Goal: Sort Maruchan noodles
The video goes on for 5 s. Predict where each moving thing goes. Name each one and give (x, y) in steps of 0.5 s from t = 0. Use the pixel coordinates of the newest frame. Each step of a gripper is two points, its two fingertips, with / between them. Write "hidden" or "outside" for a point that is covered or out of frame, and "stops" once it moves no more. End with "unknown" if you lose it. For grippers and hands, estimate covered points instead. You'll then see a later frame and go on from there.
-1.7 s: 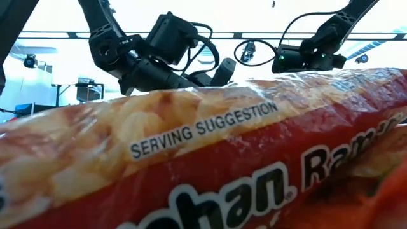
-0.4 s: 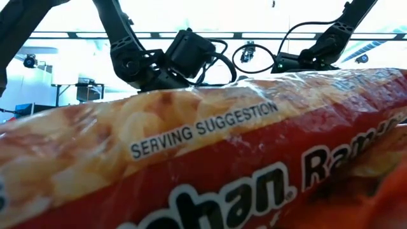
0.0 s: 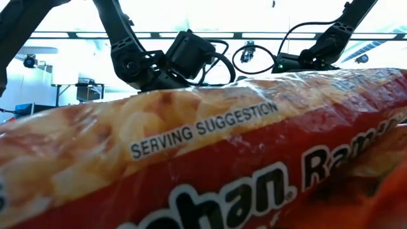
robot's left gripper: (255, 148)/(256, 148) (258, 149)/(258, 149) (256, 136)/(256, 136) (266, 120)/(266, 120) (264, 125)/(264, 125) (272, 112)/(272, 112) (275, 103)/(275, 103) (276, 101)/(276, 101) (274, 103)/(275, 103) (270, 89)/(274, 83) (266, 91)/(269, 85)
robot's right gripper: (291, 134)/(294, 146) (286, 121)/(288, 133) (292, 108)/(292, 122) (293, 100)/(290, 116) (293, 100)/(288, 114) (293, 95)/(288, 111) (297, 94)/(290, 110) (295, 104)/(291, 114) (298, 109)/(298, 110) (299, 107)/(299, 107) (290, 91)/(290, 91)

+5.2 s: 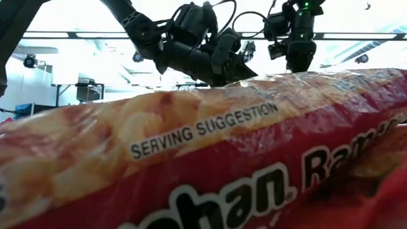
robot's left gripper: (265, 92)/(268, 86) (265, 91)/(268, 85) (265, 91)/(268, 85) (265, 92)/(268, 85) (265, 92)/(268, 86) (264, 95)/(267, 89) (263, 96)/(266, 90) (263, 96)/(266, 90) (262, 97)/(265, 92) (255, 109)/(258, 104) (219, 116)/(220, 109)
robot's right gripper: (296, 88)/(296, 88) (296, 105)/(296, 105) (283, 105)/(283, 105) (284, 124)/(284, 124) (283, 118)/(283, 118) (286, 114)/(286, 114) (287, 113)/(287, 113) (285, 113)/(285, 113) (283, 105)/(284, 104) (283, 90)/(285, 91) (295, 85)/(297, 88)

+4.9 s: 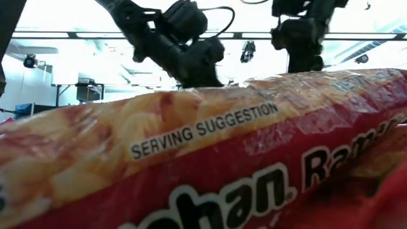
dark red roast beef ramen packet: (213, 159) (213, 159) (213, 159) (213, 159) (213, 159) (213, 158) (216, 157) (213, 159) (207, 151) (223, 146) (234, 144)
orange ramen packet: (397, 207) (397, 207) (397, 207) (397, 207) (398, 207) (400, 208) (391, 188) (378, 183) (347, 177) stops
robot's left gripper: (231, 110)/(233, 105) (199, 94)/(199, 76) (157, 63)/(154, 24) (85, 48)/outside (50, 91)/(20, 21) (14, 165)/outside (113, 153)/(81, 119) (144, 119)/(133, 88) (141, 93)/(139, 84) (149, 96)/(151, 93) (166, 112)/(171, 112)
robot's right gripper: (289, 83)/(291, 86) (294, 68)/(293, 75) (307, 76)/(305, 85) (303, 35)/(299, 67) (269, 78)/(269, 111) (253, 86)/(255, 121) (247, 81)/(247, 116) (247, 104)/(247, 105) (225, 124)/(225, 124) (236, 134)/(236, 134) (250, 143)/(250, 143)

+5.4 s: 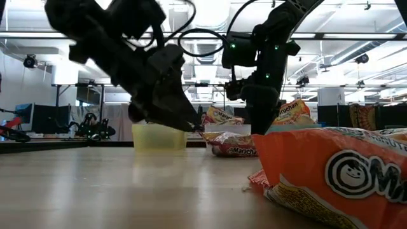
dark red roast beef ramen packet: (237, 144) (229, 145) (224, 145) (218, 145) (213, 146) (209, 145) (207, 145) (208, 144) (214, 139) (228, 127) (242, 118)
robot's left gripper: (191, 129)/(198, 122) (191, 130)/(199, 120) (185, 138)/(198, 125) (179, 144)/(194, 127) (183, 141)/(197, 123) (184, 152)/(197, 135) (198, 146)/(201, 139) (198, 142)/(198, 142) (205, 132)/(205, 132) (222, 115)/(222, 115) (234, 102)/(234, 102)
robot's right gripper: (256, 144)/(256, 144) (244, 141)/(244, 141) (241, 140)/(241, 140) (236, 142)/(236, 142) (223, 136)/(223, 136) (214, 130)/(214, 130) (215, 130)/(215, 130) (226, 93)/(225, 96) (229, 83)/(229, 95) (227, 72)/(228, 85) (240, 77)/(240, 90)

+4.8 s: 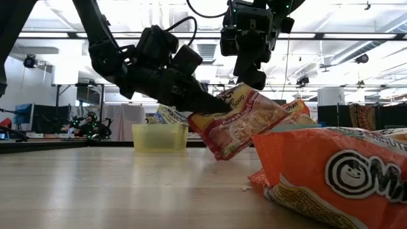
dark red roast beef ramen packet: (237, 121) (249, 113) (252, 109) (252, 109) (254, 110) (261, 115) (250, 113) (234, 111) (225, 116) (226, 119) (227, 119)
robot's left gripper: (229, 108)/(229, 108) (241, 98)/(241, 98) (244, 93)/(244, 93) (245, 90)/(245, 90) (245, 90)/(245, 88) (235, 81)/(238, 76) (225, 86)/(229, 82) (203, 87)/(207, 81) (195, 89)/(198, 83) stops
robot's right gripper: (236, 76)/(237, 88) (240, 78)/(240, 90) (247, 81)/(246, 93) (251, 92)/(251, 95) (251, 94)/(251, 94) (256, 96)/(256, 96) (247, 87)/(247, 87) (227, 86)/(227, 86) (221, 107)/(221, 107) (223, 113)/(223, 113) (228, 111)/(228, 111)

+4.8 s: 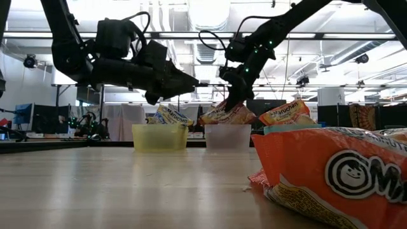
robot's right gripper: (227, 110)/(227, 110) (228, 111)/(229, 111) (232, 100)/(236, 100) (231, 109)/(232, 111) (232, 120)/(233, 120) (236, 127)/(236, 128) (234, 128)/(234, 128) (234, 137)/(234, 137) (227, 141)/(227, 141) (229, 142)/(229, 142) (228, 124)/(228, 124)

